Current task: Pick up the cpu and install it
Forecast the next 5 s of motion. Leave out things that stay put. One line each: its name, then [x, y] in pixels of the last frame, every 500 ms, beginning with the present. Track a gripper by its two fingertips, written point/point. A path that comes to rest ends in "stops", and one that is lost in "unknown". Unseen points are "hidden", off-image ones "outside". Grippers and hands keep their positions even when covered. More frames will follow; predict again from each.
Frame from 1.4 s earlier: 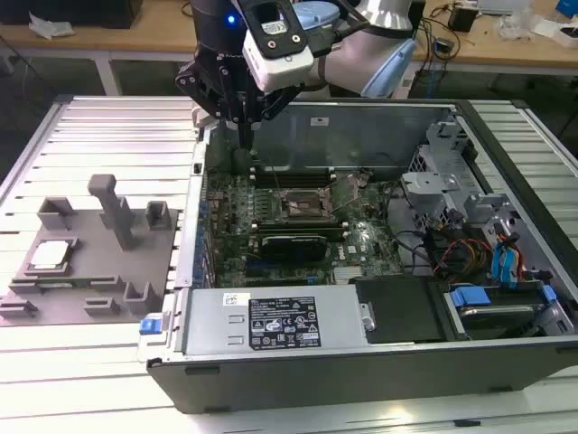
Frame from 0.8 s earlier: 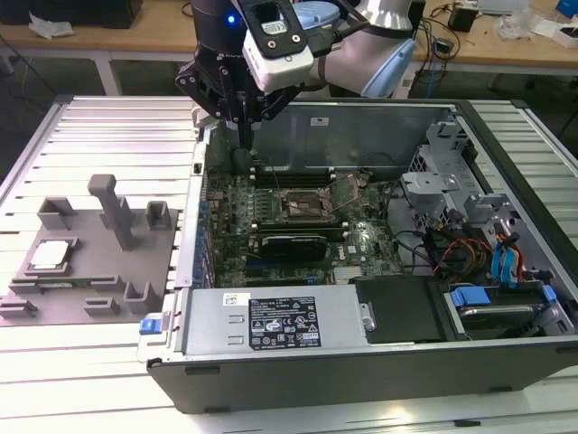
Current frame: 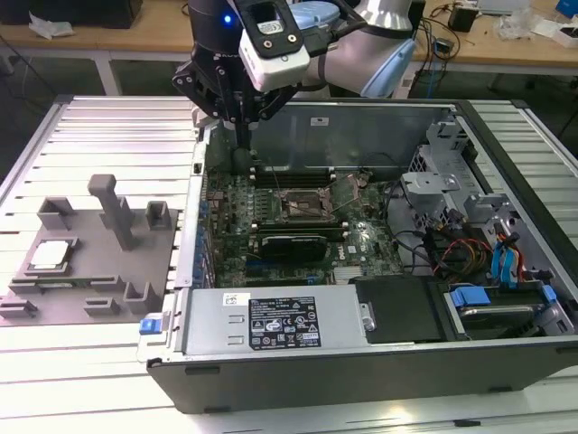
gripper: [245, 146]/[245, 146] [239, 146]/[239, 146] [229, 146]/[228, 146] [218, 146]/[217, 146] [206, 146]/[205, 146] [193, 146]/[193, 146] [176, 146]/[175, 146] [162, 146]/[161, 146] [148, 146]/[148, 146] [132, 147]/[132, 147] [118, 149]/[117, 149]

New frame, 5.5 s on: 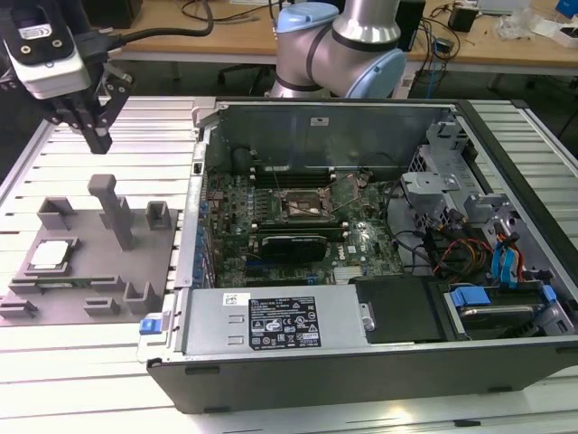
gripper: [106, 151]/[106, 151] [95, 154]/[94, 154] [87, 159]/[87, 159] [82, 166]/[81, 166] [76, 170]/[76, 170] [71, 175]/[70, 175] [65, 183]/[65, 183] [62, 189]/[61, 189] [56, 195]/[56, 195] [53, 201]/[53, 201] [53, 202]/[52, 202]

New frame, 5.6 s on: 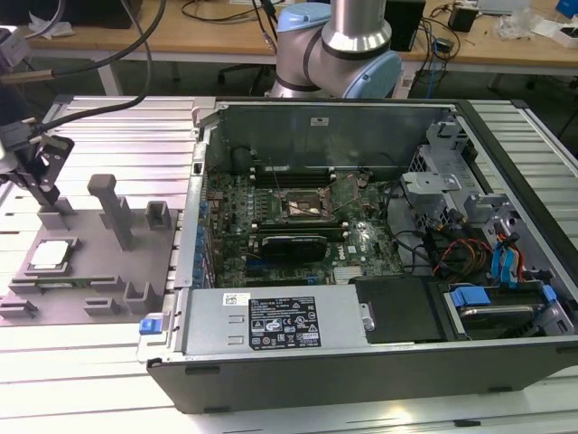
gripper: [52, 202]/[52, 202] [51, 203]/[51, 203] [49, 205]/[48, 205] [48, 208]/[48, 208] [49, 212]/[48, 212] [48, 217]/[47, 217] [47, 221]/[47, 221] [47, 225]/[47, 225] [45, 229]/[45, 229] [45, 233]/[45, 233] [45, 236]/[45, 236]

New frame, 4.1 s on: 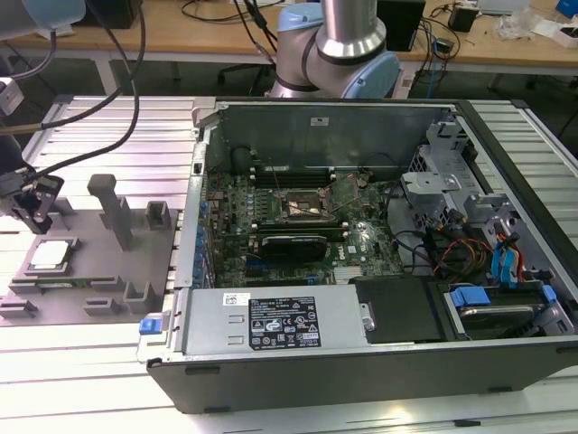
gripper: [45, 230]/[45, 230] [45, 233]/[45, 233] [45, 237]/[45, 237] [45, 241]/[44, 241] [46, 248]/[46, 248] [48, 251]/[48, 251] [49, 254]/[48, 254] [49, 254]/[48, 254] [51, 254]/[47, 254] [61, 254]/[36, 254] [67, 253]/[28, 252]

